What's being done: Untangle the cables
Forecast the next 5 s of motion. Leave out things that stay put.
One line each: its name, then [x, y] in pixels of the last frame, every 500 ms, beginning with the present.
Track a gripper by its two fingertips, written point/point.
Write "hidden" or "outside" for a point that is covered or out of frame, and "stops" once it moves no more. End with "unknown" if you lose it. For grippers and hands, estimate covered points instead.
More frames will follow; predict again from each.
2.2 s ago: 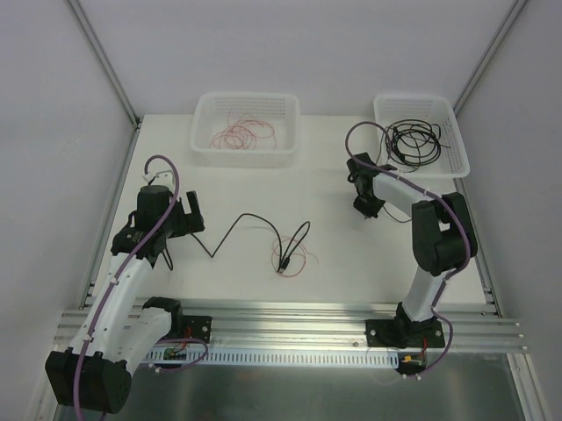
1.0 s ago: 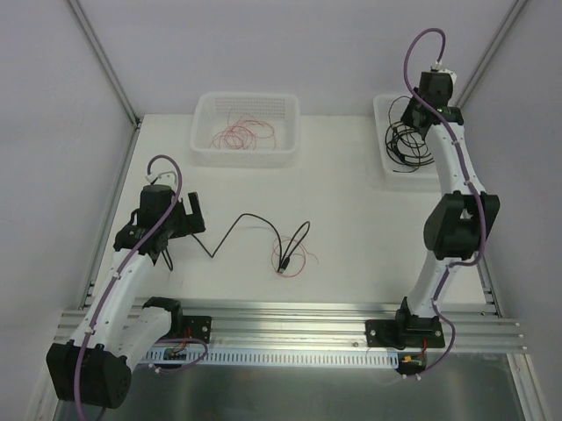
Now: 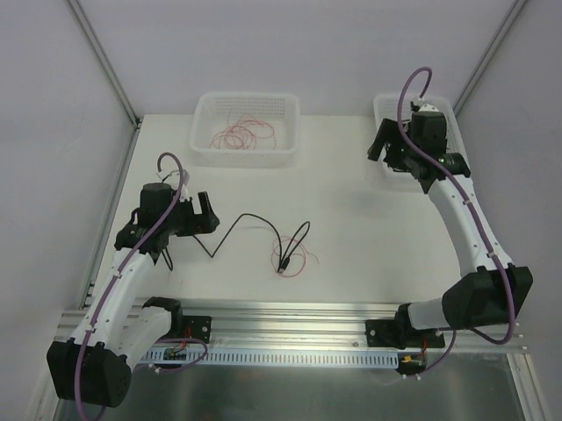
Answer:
black USB cable: [237, 242] [237, 242] [235, 240] [233, 237] [231, 233] [230, 230] [228, 228] [227, 227] [231, 229] [232, 232] [232, 234]
thin red wire: [292, 256] [292, 256] [291, 257] [290, 256] [287, 253] [285, 246] [283, 239] [279, 231] [280, 220] [277, 215] [267, 209]
robot's left gripper: [191, 222]/[218, 220] [249, 237]/[272, 248] [277, 247]/[288, 252] [281, 240]/[282, 240] [279, 232]/[280, 232] [272, 225]/[273, 225] [270, 230]/[271, 230] [269, 219]/[269, 219] [267, 211]/[268, 211] [272, 205]/[272, 204] [265, 201]/[265, 200]
robot's right gripper: [371, 152]/[400, 160] [333, 220]/[359, 222] [315, 251]/[337, 253] [302, 262]/[316, 263] [298, 258]/[307, 260] [294, 254]/[301, 255] [292, 243]/[305, 240] [277, 253]/[292, 244] [268, 250]/[287, 240] [256, 232]/[279, 224] [277, 232]/[278, 232]

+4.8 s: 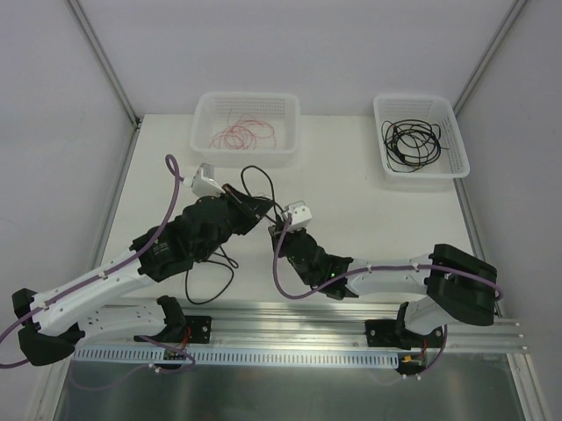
black USB cable: [231, 234] [233, 234] [235, 234] [242, 235] [251, 238] [255, 239] [261, 237] [264, 240] [265, 236] [224, 218] [184, 242]
thin red wire: [270, 210] [261, 206] [260, 209] [265, 216] [276, 220] [281, 220] [285, 216] [285, 221] [287, 223] [294, 214] [373, 222]
robot's left gripper: [270, 203]/[271, 202] [258, 196]/[259, 196] [263, 201]/[264, 200] [275, 212]/[276, 213] [284, 228]/[284, 229] [291, 234]/[291, 234] [288, 234]/[288, 235] [290, 238]/[290, 239] [295, 232]/[295, 233] [233, 193]/[234, 193] [209, 214]/[210, 213]
robot's right gripper: [269, 227]/[271, 227] [283, 240]/[285, 239] [287, 246]/[302, 238] [304, 235]/[319, 229] [306, 231]/[319, 226] [292, 236]/[299, 230] [294, 231]/[304, 226] [299, 229]/[309, 221] [299, 222]/[299, 222] [339, 227]/[339, 227] [388, 208]/[388, 208]

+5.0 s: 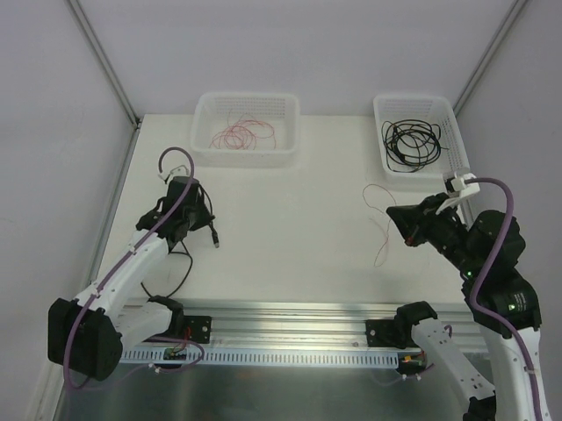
thin red wire: [379, 223] [348, 235] [326, 236] [317, 236] [312, 232] [291, 220] [267, 138] [247, 122] [243, 131] stops
robot's left gripper: [209, 215]/[210, 214] [213, 230]/[238, 221] [268, 233]/[287, 254] [305, 228]/[321, 255] [316, 239]/[317, 240] [301, 190]/[302, 191] [269, 76]/[270, 76] [251, 57]/[252, 57] [228, 119]/[255, 122] [181, 163]/[214, 158] [175, 230]/[203, 221]
robot's right gripper: [389, 207]/[389, 207] [364, 215]/[364, 215] [336, 210]/[336, 210] [317, 210]/[317, 210] [326, 206]/[327, 206] [343, 222]/[371, 214] [360, 247]/[389, 238] [354, 252]/[383, 242] [351, 253]/[379, 244] [340, 261]/[365, 251] [336, 270]/[359, 259]

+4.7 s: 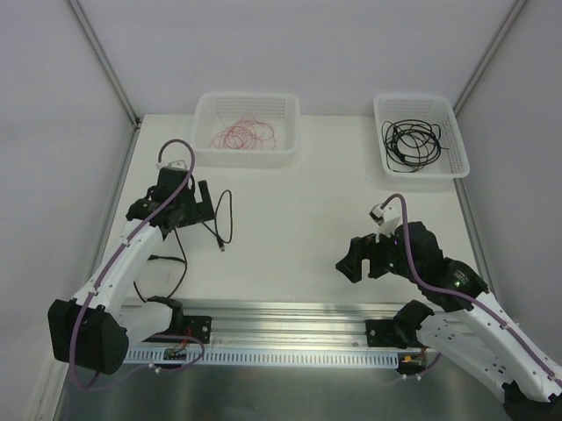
black USB cable: [190, 243] [188, 244] [193, 243] [206, 241] [251, 239] [287, 238] [302, 236] [326, 218] [371, 179] [386, 166] [386, 172]
robot's left gripper: [180, 219]/[211, 212] [171, 227]/[201, 217] [170, 229]/[193, 222] [206, 218]/[207, 218] [252, 210]/[254, 210] [283, 213]/[284, 213] [291, 219]/[293, 219] [273, 209]/[302, 212] [220, 192]/[251, 192] [200, 214]/[231, 220] [196, 215]/[228, 222]
robot's right gripper: [337, 265]/[361, 254] [335, 273]/[358, 261] [333, 275]/[355, 263] [317, 276]/[338, 264] [313, 250]/[337, 247] [322, 240]/[344, 245] [338, 243]/[339, 243] [372, 207]/[372, 207] [425, 143]/[426, 143] [426, 125]/[426, 125] [401, 133]/[425, 136]

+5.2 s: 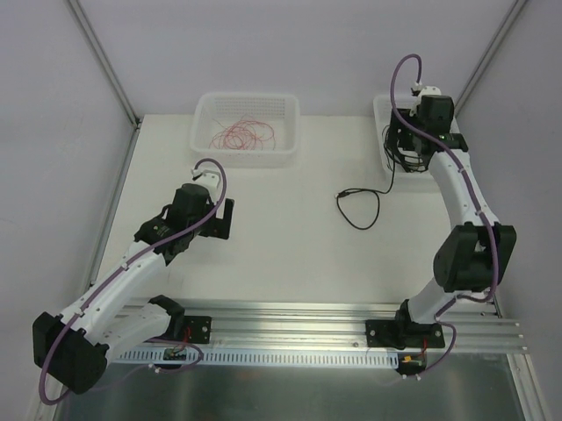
black USB cable: [386, 174] [389, 174] [389, 174] [390, 176] [398, 154] [408, 140] [414, 143] stops
robot's left gripper: [196, 215]/[228, 223] [192, 215]/[224, 221] [190, 214]/[222, 220] [188, 214]/[221, 220] [188, 214]/[221, 220] [188, 214]/[221, 220] [189, 215]/[222, 222] [190, 215]/[222, 222] [182, 210]/[216, 215] [151, 208]/[189, 206] [115, 241]/[149, 234]
robot's right gripper: [391, 139]/[416, 140] [343, 200]/[361, 196] [338, 219]/[349, 217] [341, 221]/[344, 220] [350, 188]/[350, 188] [411, 110]/[411, 110] [410, 126]/[410, 126] [390, 135]/[407, 141] [432, 116]/[468, 127] [466, 208]/[510, 225] [449, 253]/[489, 265]

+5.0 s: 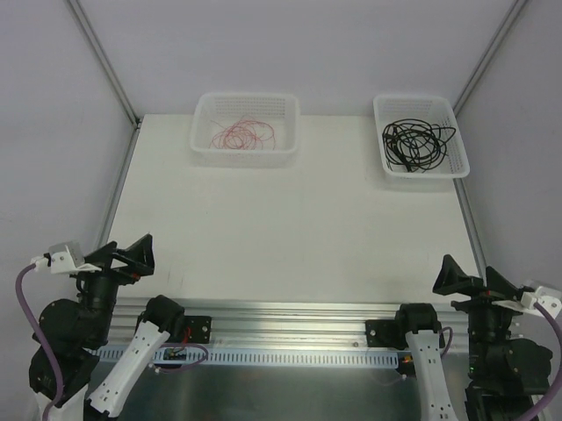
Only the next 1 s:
robot's left gripper: [114, 241]/[148, 234] [125, 248]/[158, 238] [124, 249]/[157, 238]
robot's right gripper: [450, 254]/[490, 266] [439, 254]/[479, 265] [439, 254]/[478, 265]

